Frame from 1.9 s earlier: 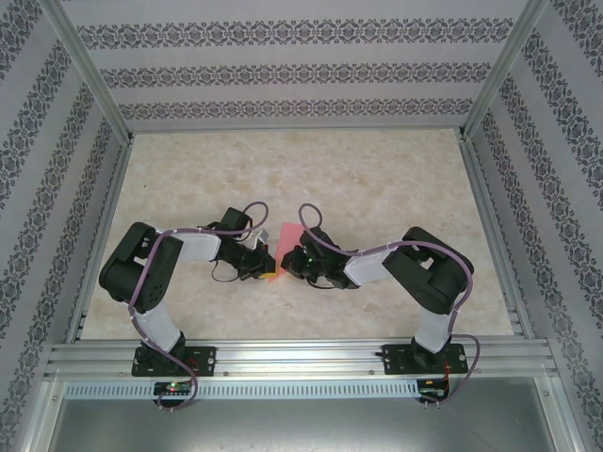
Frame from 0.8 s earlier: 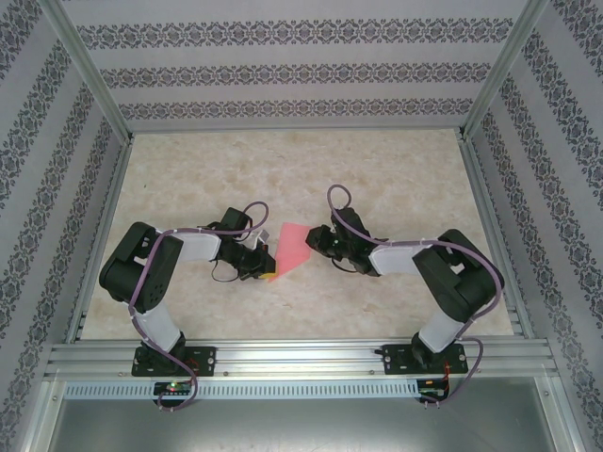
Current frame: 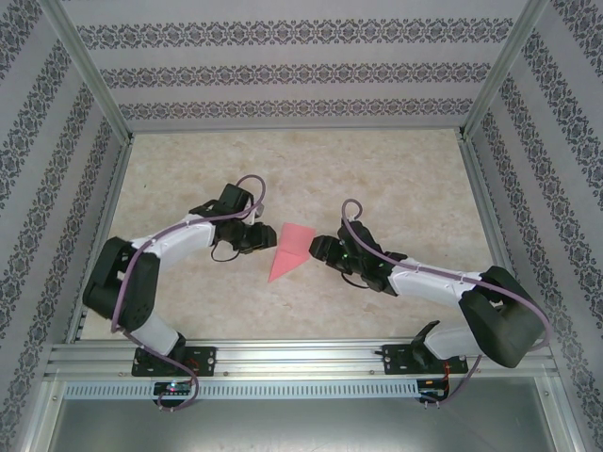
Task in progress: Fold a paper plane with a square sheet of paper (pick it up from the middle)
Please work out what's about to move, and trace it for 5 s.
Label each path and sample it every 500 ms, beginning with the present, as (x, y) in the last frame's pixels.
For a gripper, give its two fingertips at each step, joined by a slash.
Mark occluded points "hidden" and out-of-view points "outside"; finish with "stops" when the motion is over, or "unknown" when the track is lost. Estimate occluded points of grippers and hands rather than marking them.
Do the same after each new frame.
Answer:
robot's left gripper: (265, 248)/(275, 245) (266, 253)/(279, 251) (272, 255)/(281, 254) (276, 257)/(280, 256) (281, 261)/(285, 261) (277, 261)/(284, 260) (273, 269)/(287, 272) (279, 277)/(293, 283) (279, 274)/(290, 279) (281, 274)/(287, 277) (282, 273)/(283, 273)
robot's right gripper: (312, 247)/(324, 254) (305, 257)/(318, 264) (302, 254)/(315, 262) (303, 253)/(314, 262) (301, 248)/(311, 256) (295, 249)/(300, 252) stops

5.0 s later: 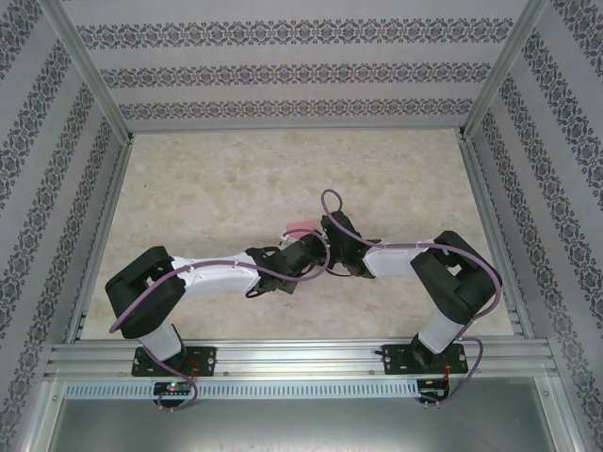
robot's right gripper: (297, 248)/(301, 251) (303, 233)/(315, 241) (298, 245)/(304, 248) (281, 247)/(284, 248) (281, 247)/(284, 249) (282, 247)/(285, 248) stops

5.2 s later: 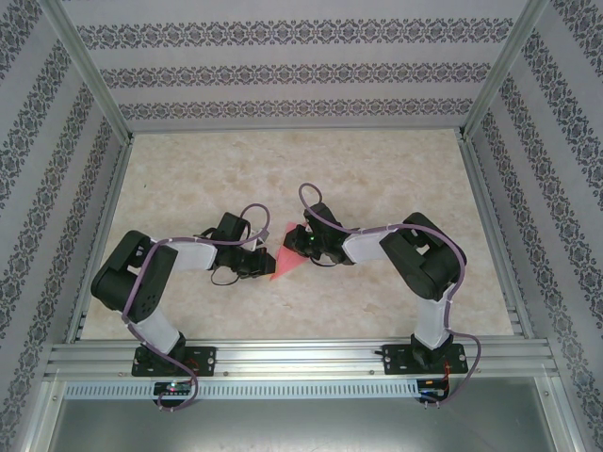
robot's left gripper: (275, 272)/(277, 271) (272, 271)/(273, 271) (266, 272)/(269, 271) (265, 272)/(268, 271) (266, 273)/(274, 271) (268, 273)/(272, 272) (270, 273)/(270, 273) (265, 272)/(268, 271) (277, 258)/(281, 257) (280, 266)/(283, 266) (276, 268)/(278, 267)

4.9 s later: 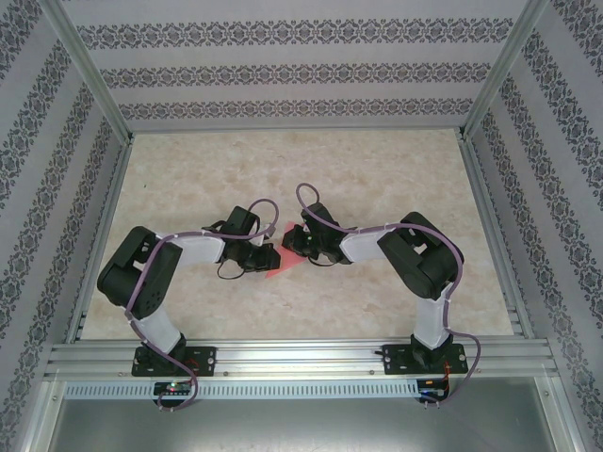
robot's left gripper: (277, 267)/(280, 267) (273, 271)/(277, 270) (277, 269)/(281, 268) (274, 274)/(278, 273) (274, 275)/(276, 274) (270, 273)/(272, 272) (263, 277)/(266, 275) (273, 263)/(277, 260) (272, 265)/(273, 265) stops
robot's right gripper: (284, 244)/(286, 245) (284, 244)/(286, 245) (284, 244)/(286, 245) (284, 244)/(286, 245) (284, 244)/(286, 245) (283, 244)/(286, 245) (283, 244)/(285, 245) (283, 244)/(285, 245) (282, 243)/(285, 244) (277, 247)/(278, 247) (275, 252)/(276, 252)

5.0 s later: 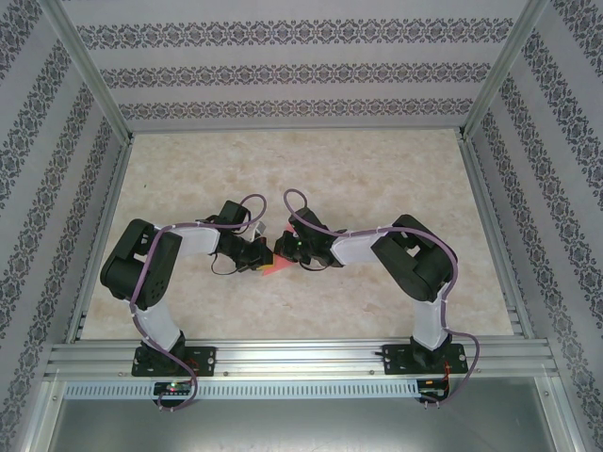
robot's right gripper: (276, 252)/(276, 252) (278, 249)/(279, 249) (288, 239)/(289, 239) (297, 231)/(299, 232) (314, 217)/(316, 219) (301, 210)/(303, 211) (282, 250)/(282, 251) (279, 259)/(279, 259) (282, 254)/(282, 254) (300, 234)/(301, 234) (315, 222)/(316, 223)

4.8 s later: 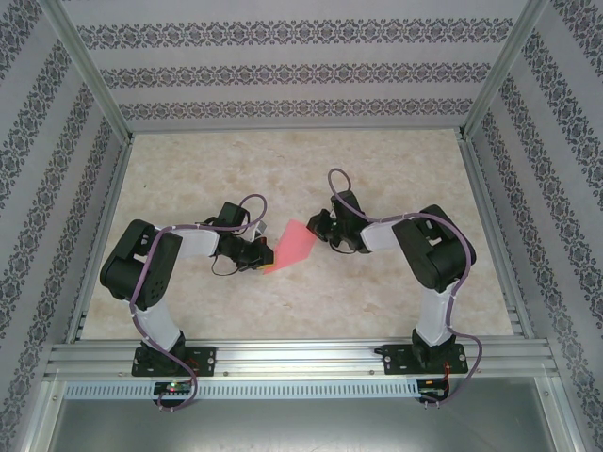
robot's left gripper: (273, 266)/(273, 266) (273, 266)/(273, 266) (273, 265)/(273, 265) (265, 262)/(266, 261) (280, 253)/(283, 251) (282, 257)/(285, 256) (276, 265)/(279, 264) (267, 270)/(270, 269) (263, 271)/(264, 271) (257, 273)/(258, 273) (243, 270)/(247, 269)
robot's right gripper: (309, 226)/(310, 227) (315, 215)/(316, 216) (293, 240)/(293, 241) (293, 241)/(293, 241) (293, 241)/(293, 241) (293, 241)/(293, 241) (292, 241)/(292, 241) (292, 241)/(292, 241) (292, 241)/(292, 241) (291, 241)/(291, 242) (289, 247)/(290, 247)

